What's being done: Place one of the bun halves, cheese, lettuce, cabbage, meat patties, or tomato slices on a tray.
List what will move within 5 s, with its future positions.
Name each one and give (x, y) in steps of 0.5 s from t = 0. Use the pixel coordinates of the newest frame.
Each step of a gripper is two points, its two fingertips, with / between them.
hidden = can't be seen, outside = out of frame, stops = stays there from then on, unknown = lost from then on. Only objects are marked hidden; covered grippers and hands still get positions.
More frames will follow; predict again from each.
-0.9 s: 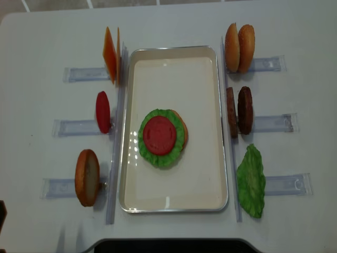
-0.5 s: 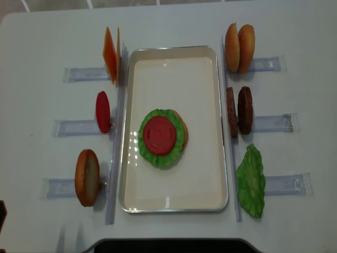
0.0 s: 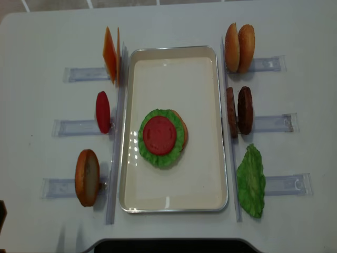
brown meat patty: (232, 112) (232, 112) (232, 112) (232, 112) (232, 112) (232, 112) (214, 113) (183, 114) (152, 116) (147, 118) (150, 120)
black robot gripper: outside outside outside (275, 73)/(291, 73) (241, 85)/(256, 84) (220, 99)/(236, 97) (204, 106)/(218, 104) (177, 110)/(186, 108) (150, 113)/(155, 112) (146, 116)/(149, 116) (150, 119)/(153, 119)

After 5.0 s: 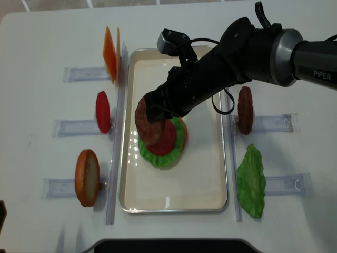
brown meat patty: (150, 120) (154, 127) (156, 130) (156, 126) (160, 128) (164, 130) stops
black robot gripper: (150, 119)/(153, 119) (153, 126)/(156, 126) (155, 128)/(158, 128) (155, 124)/(158, 124) (162, 131)/(166, 128) (167, 130)/(175, 127) (179, 109)/(195, 103) (239, 65)/(258, 60) outside outside outside

